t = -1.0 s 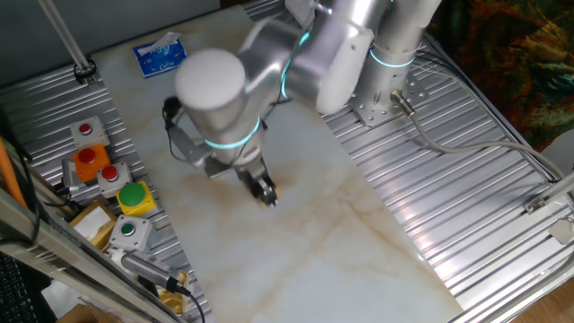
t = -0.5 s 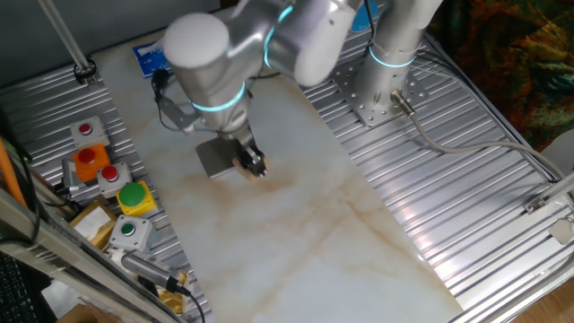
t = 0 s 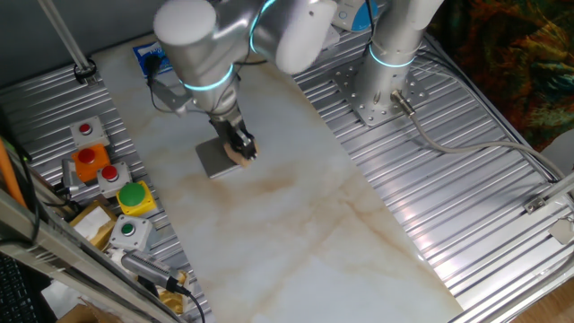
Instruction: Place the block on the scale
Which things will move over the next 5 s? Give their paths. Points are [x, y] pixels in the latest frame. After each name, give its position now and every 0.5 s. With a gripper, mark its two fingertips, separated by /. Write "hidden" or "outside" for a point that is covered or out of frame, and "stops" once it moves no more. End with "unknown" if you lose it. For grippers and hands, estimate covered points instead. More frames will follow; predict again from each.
wooden block: [240, 151] [234, 148] [228, 146] [220, 147] [217, 149] stops
gripper: [245, 151]/[231, 139] [236, 153]/[222, 140] [228, 153]/[214, 140] [224, 153]/[211, 141] [223, 154]/[209, 142] [223, 155]/[209, 143] [223, 155]/[208, 143] [223, 155]/[208, 143] [224, 155]/[207, 142] [227, 156]/[202, 136] [228, 152]/[203, 131]

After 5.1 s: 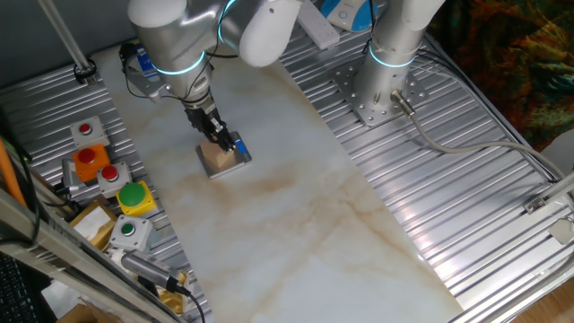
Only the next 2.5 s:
gripper: [228, 152]/[203, 130] [230, 163]/[209, 142] [234, 180]/[215, 159] [235, 178]/[216, 157] [234, 179]/[216, 158] [231, 177]/[219, 162]

